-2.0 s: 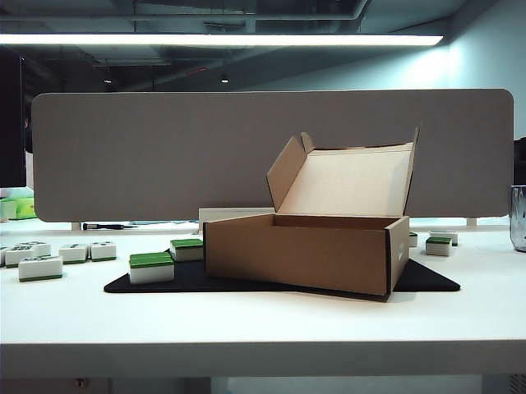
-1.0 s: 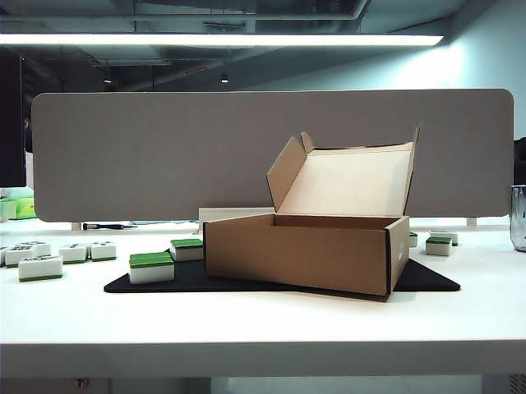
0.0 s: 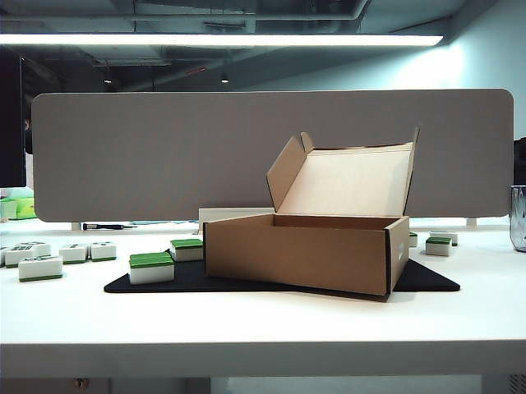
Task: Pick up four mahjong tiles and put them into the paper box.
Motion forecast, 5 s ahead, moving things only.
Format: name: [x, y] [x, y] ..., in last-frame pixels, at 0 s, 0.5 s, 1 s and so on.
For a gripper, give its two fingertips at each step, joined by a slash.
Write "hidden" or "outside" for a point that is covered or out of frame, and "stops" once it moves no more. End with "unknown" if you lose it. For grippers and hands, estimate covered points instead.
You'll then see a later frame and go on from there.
robot's left gripper: outside outside outside outside outside [39, 44]/[39, 44] [92, 81]/[92, 81] [143, 108]/[143, 108] [152, 173]/[152, 173] [144, 213]/[158, 216] [146, 245]/[153, 251]

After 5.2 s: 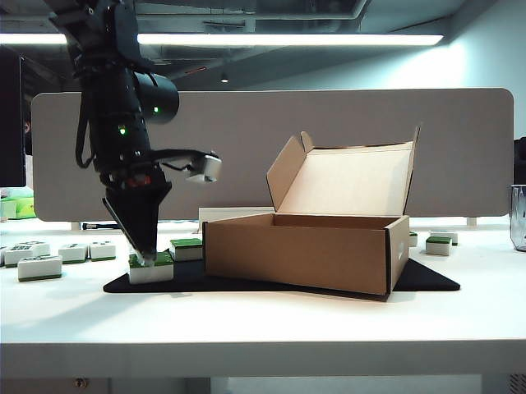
green and white mahjong tile: [152, 271] [153, 270] [154, 270] [163, 249] [220, 206] [297, 190] hidden hidden hidden hidden hidden
green and white mahjong tile: [150, 264] [151, 264] [151, 264] [155, 246] [201, 207] [275, 192] hidden hidden hidden hidden hidden
robot's left gripper: [146, 255]/[153, 261] [149, 267]/[156, 274] [149, 267]/[158, 272] [147, 263]/[160, 267] [195, 193]/[220, 190] [266, 221]/[302, 217] [264, 255]/[301, 254] [260, 257]/[305, 255] [261, 238]/[308, 234] [218, 169]/[252, 170] [187, 214]/[199, 220]

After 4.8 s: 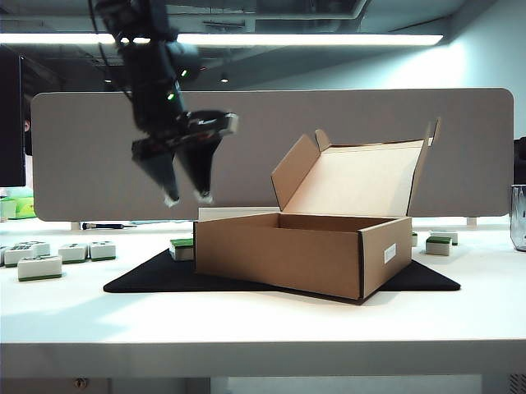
green and white mahjong tile: [189, 251] [189, 251] [189, 251] [198, 234] [229, 182] [281, 190] [277, 221] [282, 231] hidden hidden hidden
green and white mahjong tile: [186, 247] [186, 247] [186, 247] [191, 232] [214, 184] [260, 194] [256, 224] [261, 233] hidden hidden hidden
robot's left gripper: [180, 202]/[207, 202] [190, 217]/[201, 227] [186, 234]/[198, 245] [188, 252]/[198, 260] [198, 177]/[223, 175] [262, 200]/[295, 198] [259, 232]/[293, 232] [265, 240]/[300, 240] [269, 245]/[305, 246] [267, 246]/[306, 247] [263, 254]/[310, 256]

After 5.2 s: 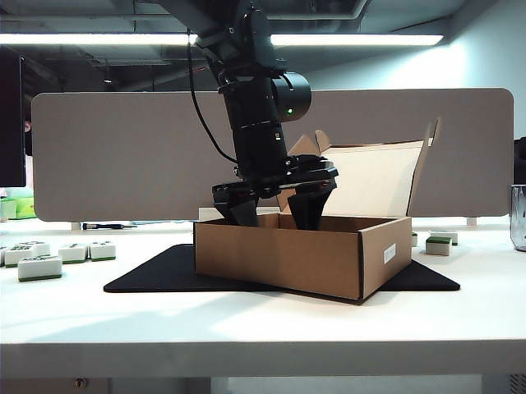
robot's left gripper: [262, 254]/[311, 256] [260, 235]/[308, 238] [262, 195]/[310, 193] [164, 84]/[189, 78] [51, 21]/[57, 19] outside outside [18, 37]/[24, 37] outside outside outside

